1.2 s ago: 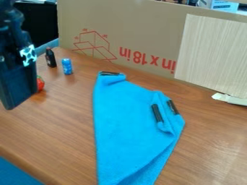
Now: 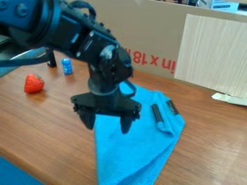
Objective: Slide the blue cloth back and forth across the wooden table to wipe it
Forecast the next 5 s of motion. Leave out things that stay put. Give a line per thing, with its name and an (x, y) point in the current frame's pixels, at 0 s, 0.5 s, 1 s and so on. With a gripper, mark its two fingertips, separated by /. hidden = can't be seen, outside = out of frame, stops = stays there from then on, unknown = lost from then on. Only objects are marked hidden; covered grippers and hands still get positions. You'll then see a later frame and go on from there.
blue cloth: (133, 132) (136, 129) (139, 126) (140, 131) (142, 142) (142, 155) (149, 140) (150, 117) (139, 117) (129, 124) (127, 131)
black robot gripper: (90, 129)/(125, 133) (101, 125)/(133, 127) (111, 121)/(140, 122) (115, 126)/(144, 127) (113, 138)/(145, 140) (110, 154)/(143, 158) (120, 138)/(151, 139) (126, 114)/(153, 112) (115, 115)/(142, 113) (104, 121)/(132, 119) (103, 128)/(132, 126)

